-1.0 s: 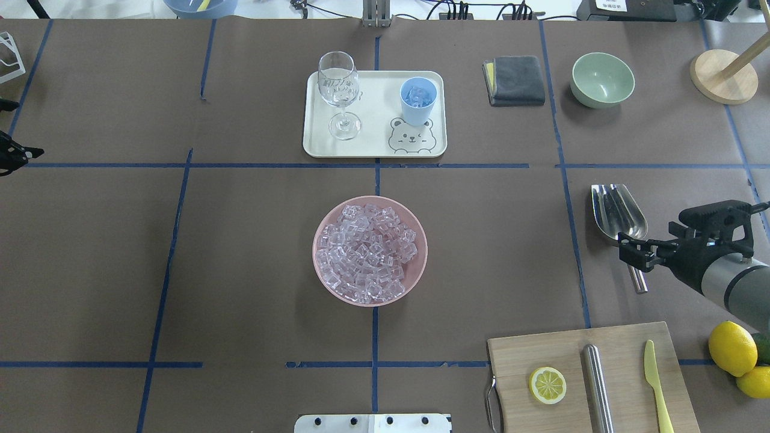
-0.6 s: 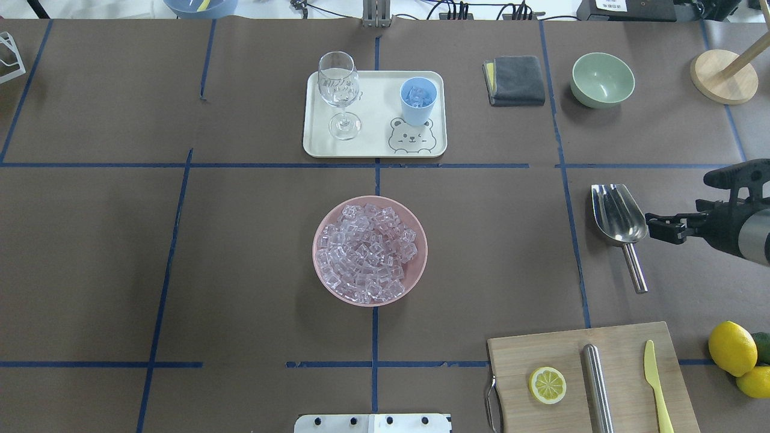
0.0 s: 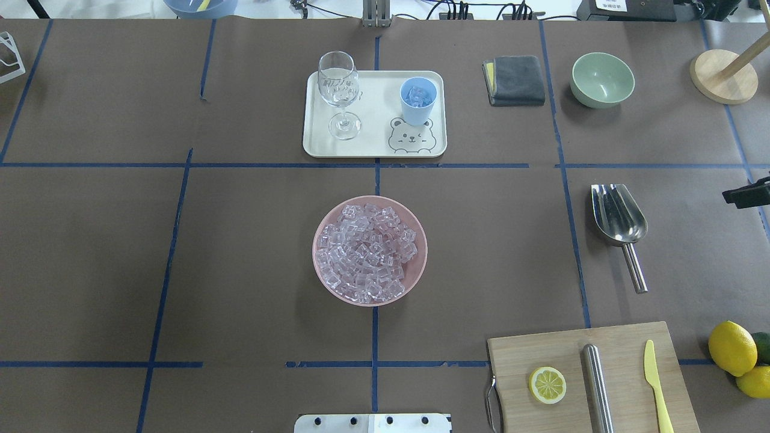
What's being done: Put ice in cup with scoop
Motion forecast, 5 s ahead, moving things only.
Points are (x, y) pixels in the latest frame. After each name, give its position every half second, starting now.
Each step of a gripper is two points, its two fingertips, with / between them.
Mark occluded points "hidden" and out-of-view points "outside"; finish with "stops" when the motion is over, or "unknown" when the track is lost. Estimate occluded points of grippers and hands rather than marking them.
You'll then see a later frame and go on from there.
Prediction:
robot's right gripper: (724, 199)/(767, 180) outside outside outside outside outside outside outside outside outside outside

